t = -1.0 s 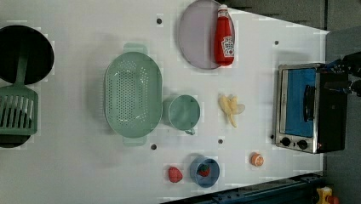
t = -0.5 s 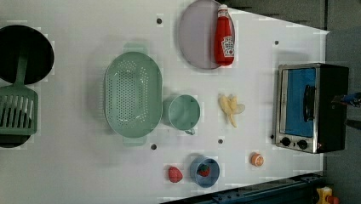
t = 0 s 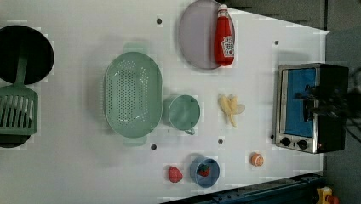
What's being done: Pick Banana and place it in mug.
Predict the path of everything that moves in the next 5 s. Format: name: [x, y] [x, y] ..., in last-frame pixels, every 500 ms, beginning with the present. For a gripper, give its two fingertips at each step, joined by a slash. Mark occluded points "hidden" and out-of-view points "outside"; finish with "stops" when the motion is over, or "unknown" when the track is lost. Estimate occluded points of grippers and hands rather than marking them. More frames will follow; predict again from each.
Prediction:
peeled toy banana: [231, 108] [231, 108] [230, 108] [230, 105] [232, 102] [259, 99] [313, 90] [277, 102] [213, 120] [194, 117] [180, 115]
black robot gripper: [294, 96]/[311, 97] [253, 100]/[266, 99] [236, 105]/[248, 104] [224, 113]/[234, 112] [228, 109]/[234, 109] [254, 105]/[261, 106] [306, 97]/[313, 98] [269, 109]/[276, 110] [204, 127]/[211, 127] [190, 122]/[197, 122] [183, 117]/[191, 117]

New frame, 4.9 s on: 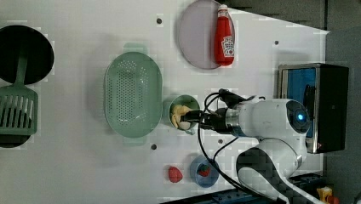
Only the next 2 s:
black robot gripper: [180, 118]/[187, 118] [192, 113]/[203, 112] [234, 108]/[257, 120] outside [351, 102]/[359, 118]

